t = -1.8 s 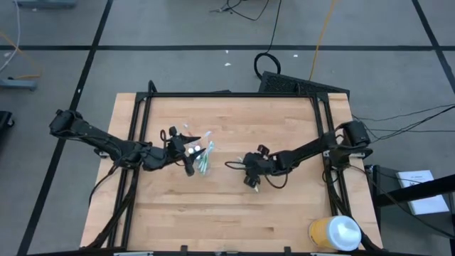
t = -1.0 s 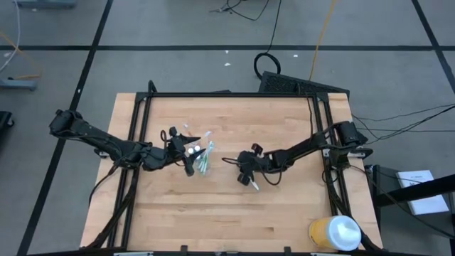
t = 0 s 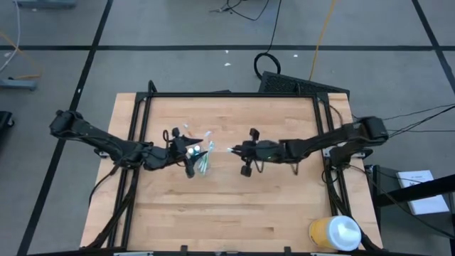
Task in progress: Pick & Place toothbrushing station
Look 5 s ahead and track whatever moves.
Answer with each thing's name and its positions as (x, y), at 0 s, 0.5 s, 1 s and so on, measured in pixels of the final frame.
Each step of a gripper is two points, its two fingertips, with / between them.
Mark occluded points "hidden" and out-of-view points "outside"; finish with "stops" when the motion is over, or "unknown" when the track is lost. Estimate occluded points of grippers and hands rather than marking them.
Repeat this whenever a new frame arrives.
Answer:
green and white toothbrush: (242, 154) (242, 150) (242, 149) (240, 150) (238, 151) (220, 155) (205, 157) (202, 159) (203, 162) stops
robot's left gripper: (203, 140)/(207, 151) (225, 147)/(227, 159) (240, 145)/(241, 156) (245, 145)/(246, 156) (244, 153)/(244, 154) (227, 152)/(228, 153) (207, 153)/(207, 154) (205, 157)/(205, 157) (207, 158)/(208, 159) stops
robot's right gripper: (232, 150)/(232, 150) (232, 149)/(232, 148) (233, 147)/(233, 147) (233, 149)/(233, 148) (234, 155)/(234, 147) (250, 159)/(249, 147) (252, 155)/(252, 144) stops

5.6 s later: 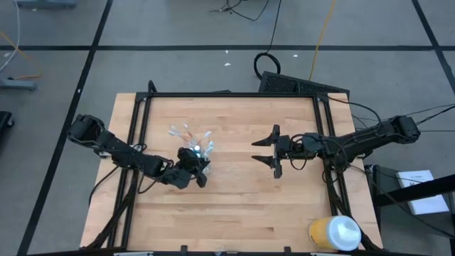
robot's left gripper: (208, 159)/(210, 161) (208, 156)/(214, 164) (198, 158)/(197, 170) (177, 146)/(177, 158) (171, 134)/(173, 144) (176, 133)/(178, 142) stops
robot's right gripper: (252, 155)/(252, 144) (252, 155)/(252, 144) (256, 154)/(256, 143) (274, 152)/(274, 142) (281, 146)/(282, 136) (280, 143)/(282, 134) (282, 143)/(285, 134) (284, 147)/(286, 137) (285, 155)/(284, 145) stops

